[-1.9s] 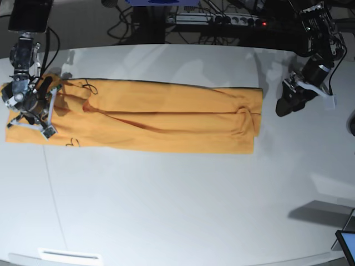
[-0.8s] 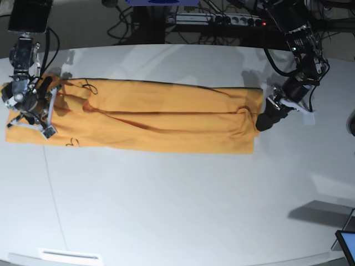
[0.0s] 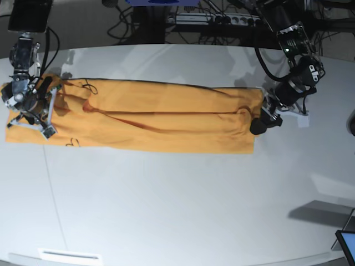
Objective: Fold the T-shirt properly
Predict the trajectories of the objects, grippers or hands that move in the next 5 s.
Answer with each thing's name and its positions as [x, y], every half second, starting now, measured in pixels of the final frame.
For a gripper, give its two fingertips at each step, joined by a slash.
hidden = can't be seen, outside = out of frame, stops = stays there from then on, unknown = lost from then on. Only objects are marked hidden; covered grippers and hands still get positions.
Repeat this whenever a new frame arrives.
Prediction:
orange T-shirt: [133, 115] [132, 115] [132, 115] [132, 115] [134, 113] [138, 114] [126, 113] [115, 113] [111, 113] [106, 113] [101, 112]
robot's left gripper: [255, 120]/[250, 131] [240, 128]/[234, 138] [242, 127]/[239, 134] [241, 129]/[240, 131] [246, 127]/[246, 128] [254, 133]/[253, 134] [223, 136]/[222, 137] [194, 134]/[193, 135] [175, 142]/[173, 143] [152, 141]/[150, 142] [125, 131]/[123, 132]

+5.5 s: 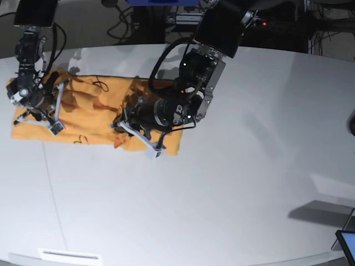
robot's left gripper: [115, 123]/[113, 123] [115, 129]/[113, 129] [106, 122]/[104, 122] [108, 121]/[101, 122] [106, 137]/[81, 136] [116, 142]/[90, 138] [133, 128]/[125, 127] [145, 120]/[137, 119] [148, 118]/[140, 117] stops
robot's right gripper: [50, 112]/[50, 112] [50, 111]/[50, 111] [50, 111]/[50, 111] [50, 111]/[50, 111] [50, 111]/[50, 111] [50, 111]/[50, 111] [50, 111]/[50, 111] [52, 110]/[45, 115] [44, 126]/[36, 131] [52, 127]/[52, 127] [64, 128]/[64, 128]

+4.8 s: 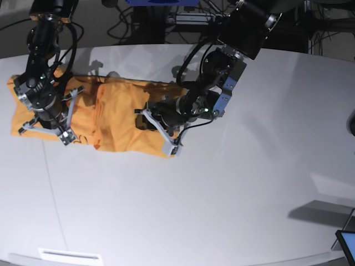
orange T-shirt: [94, 112] [108, 116] [121, 119] [125, 119] [125, 119] [125, 120] stops
robot's left gripper: [149, 118]/[141, 117] [164, 121]/[157, 121] [179, 119]/[172, 119] [184, 119]/[177, 119] [184, 120]/[177, 119] [183, 120]/[177, 120] [183, 121]/[177, 120] [184, 121]/[177, 121] [184, 121]/[177, 121] [185, 121]/[178, 121] [189, 122]/[182, 122]
robot's right gripper: [60, 126]/[60, 126] [60, 131]/[59, 131] [60, 130]/[60, 130] [105, 122]/[105, 123] [127, 131]/[127, 131] [149, 129]/[149, 129] [148, 116]/[148, 117] [134, 111]/[134, 112] [100, 137]/[100, 137] [41, 149]/[25, 159] [30, 129]/[14, 134]

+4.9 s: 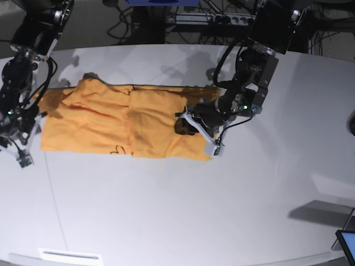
robot's left gripper: [188, 122]/[181, 121] [190, 122]/[183, 122] [190, 123]/[183, 122] [190, 123]/[183, 122] [191, 123]/[184, 122] [191, 123]/[184, 122] [191, 124]/[184, 123] [192, 124]/[185, 124] [192, 125]/[185, 124] [188, 125]/[181, 124] [175, 124]/[168, 123]
robot's right gripper: [28, 132]/[12, 138] [39, 120]/[23, 122] [42, 129]/[30, 128] [45, 132]/[38, 130] [44, 125]/[37, 121] [55, 124]/[48, 120] [66, 124]/[60, 121] [73, 123]/[67, 120] [77, 118]/[76, 118] [67, 119]/[66, 118] [54, 136]/[54, 136]

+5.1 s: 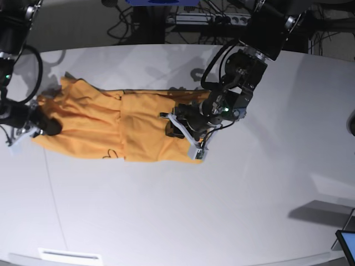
orange T-shirt: [122, 123] [136, 119] [143, 117] [142, 120] [142, 124] [142, 125] [141, 117] [154, 116] [162, 113] [169, 110] [175, 109]
robot's left gripper: [175, 124]/[168, 123] [183, 117]/[174, 115] [194, 116]/[186, 115] [197, 114]/[189, 113] [207, 112]/[199, 111] [185, 129]/[177, 127] [179, 116]/[171, 113] [224, 139]/[216, 138] [232, 138]/[223, 138] [239, 130]/[231, 129] [241, 127]/[232, 127]
robot's right gripper: [58, 133]/[57, 132] [81, 134]/[80, 133] [86, 129]/[85, 129] [94, 125]/[93, 125] [100, 128]/[99, 128] [108, 129]/[106, 129] [126, 131]/[125, 131] [132, 133]/[131, 133] [158, 116]/[157, 116] [162, 117]/[160, 117] [183, 108]/[171, 112]

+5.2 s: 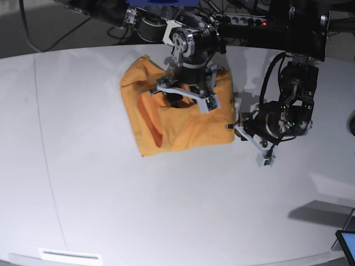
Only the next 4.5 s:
robot's left gripper: [241, 127]/[233, 127] [245, 127]/[236, 128] [246, 134]/[238, 134] [251, 133]/[243, 135] [226, 134]/[217, 133] [225, 131]/[216, 129] [239, 135]/[230, 134] [239, 135]/[230, 135] [239, 135]/[230, 135] [243, 138]/[234, 138]
robot's right gripper: [190, 103]/[173, 109] [192, 114]/[170, 122] [180, 117]/[158, 123] [171, 126]/[147, 130] [173, 124]/[149, 129] [180, 122]/[154, 127] [176, 117]/[151, 123] [167, 113]/[142, 118] [150, 123]/[124, 125] [124, 126]/[106, 126]

